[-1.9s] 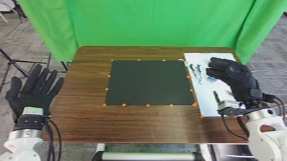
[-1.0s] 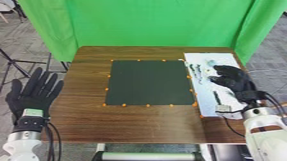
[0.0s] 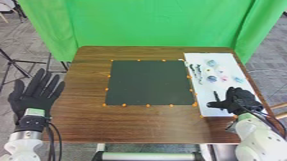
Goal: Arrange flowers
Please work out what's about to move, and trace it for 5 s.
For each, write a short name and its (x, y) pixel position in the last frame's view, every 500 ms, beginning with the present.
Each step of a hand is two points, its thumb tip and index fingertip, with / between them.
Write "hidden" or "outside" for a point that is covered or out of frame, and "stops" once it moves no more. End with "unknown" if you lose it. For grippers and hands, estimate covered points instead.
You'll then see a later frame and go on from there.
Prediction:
left hand: (19, 80)/(42, 70) (21, 81)/(45, 70) (24, 82)/(47, 71) (26, 84)/(48, 73) (26, 85)/(49, 74) (28, 85)/(51, 75) (25, 85)/(48, 75) (25, 83)/(48, 72) (30, 81)/(51, 70) (33, 78)/(54, 69) (35, 78)/(56, 69)
right hand: (208, 105)/(228, 91) (208, 104)/(223, 91) (210, 103)/(218, 91) (210, 101)/(215, 92) (209, 101)/(214, 93) (209, 97)/(214, 89) (187, 86)/(191, 77) (145, 79)/(147, 68) (122, 86)/(120, 76) (117, 92)/(113, 81) (119, 94)/(114, 84)

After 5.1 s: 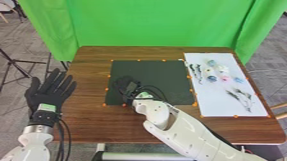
branching green sprig: (240, 98) (240, 98) (240, 98) (240, 98) (240, 98) (240, 98) (240, 98) hidden (240, 98) (240, 98) (216, 91)
left hand: (35, 78)/(57, 69) (36, 78)/(58, 70) (37, 80)/(59, 72) (36, 82)/(58, 74) (36, 82)/(58, 74) (38, 82)/(59, 74) (34, 84)/(55, 75) (26, 86)/(48, 76) (27, 86)/(49, 76) (30, 87)/(52, 78) (33, 88)/(53, 79)
right hand: (119, 94)/(114, 85) (122, 95)/(118, 86) (125, 97)/(122, 86) (128, 100)/(128, 88) (126, 102)/(128, 90) (120, 103)/(124, 93) (161, 79)/(166, 67) (214, 81)/(230, 69) (238, 92)/(253, 83) (239, 102)/(249, 92) (218, 96)/(225, 86)

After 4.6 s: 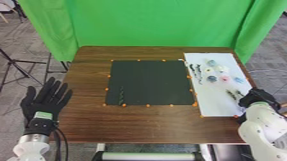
branching green sprig: (239, 98) (210, 89) (180, 80) (160, 82) (149, 93) (144, 93) stops
left hand: (31, 87)/(52, 78) (33, 88)/(53, 79) (35, 89)/(54, 80) (38, 89)/(55, 80) (41, 88)/(60, 79) (43, 88)/(62, 81) (42, 90)/(61, 82) (42, 91)/(62, 84) stops
right hand: (239, 104)/(248, 94) (212, 94)/(220, 84) (185, 84)/(192, 74) (164, 84)/(169, 74) (154, 94)/(156, 84) (147, 95)/(152, 84) (145, 91)/(154, 80) (148, 94)/(153, 84) (149, 96)/(150, 86) (151, 96)/(154, 86) (152, 97)/(155, 86)

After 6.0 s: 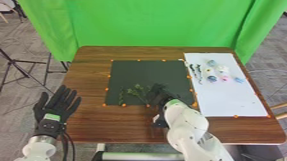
forked green sprig: (196, 73) hidden hidden hidden hidden (190, 73) (184, 80) (178, 88) (172, 95) stops
right hand: (148, 99)/(153, 88) (167, 85)/(175, 73) (187, 70)/(196, 58) (189, 73)/(197, 63) (191, 77)/(197, 67) (193, 80)/(198, 72) (187, 86)/(193, 77) (181, 91)/(189, 82) (174, 97)/(184, 87) (173, 90)/(186, 83) (182, 83)/(193, 76)

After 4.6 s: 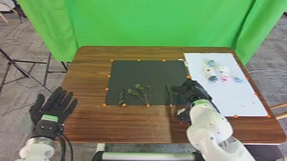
dark blue flower head: (213, 79) hidden (213, 79) hidden hidden hidden (135, 75) hidden hidden (114, 97) (115, 96)
left hand: (40, 95)/(61, 87) (41, 95)/(61, 88) (41, 95)/(61, 88) (43, 95)/(63, 88) (44, 94)/(64, 86) (47, 87)/(66, 80) (53, 79)/(72, 72) (58, 75)/(76, 69) (62, 71)/(81, 66) (62, 71)/(80, 65) (47, 74)/(68, 66)
right hand: (173, 89)/(187, 82) (186, 80)/(195, 74) (207, 79)/(215, 70) (211, 82)/(216, 71) (207, 81)/(210, 72) (175, 78)/(177, 69) (132, 79)/(134, 70) (124, 87)/(124, 77) (116, 94)/(115, 84) (113, 95)/(115, 82) (143, 79)/(147, 64)

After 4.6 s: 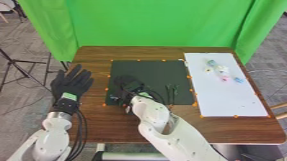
pink flower head: (225, 79) (225, 79) (225, 79) (225, 79) hidden hidden hidden (152, 83) (130, 77) hidden hidden
left hand: (61, 71)/(79, 65) (43, 75)/(65, 67) (43, 72)/(64, 64) (47, 70)/(68, 62) (59, 63)/(78, 55) (61, 64)/(80, 57) (64, 66)/(83, 59) (66, 67)/(85, 61) (69, 64)/(85, 58) (70, 64)/(86, 58) (71, 64)/(88, 58)
right hand: (112, 95)/(115, 81) (150, 75)/(155, 60) (220, 82)/(230, 70) (224, 86)/(230, 73) (215, 86)/(220, 76) (193, 86)/(197, 76) (172, 85)/(174, 76) (150, 85)/(151, 75) (128, 77)/(126, 68) (124, 82)/(122, 73) (122, 86)/(118, 76)

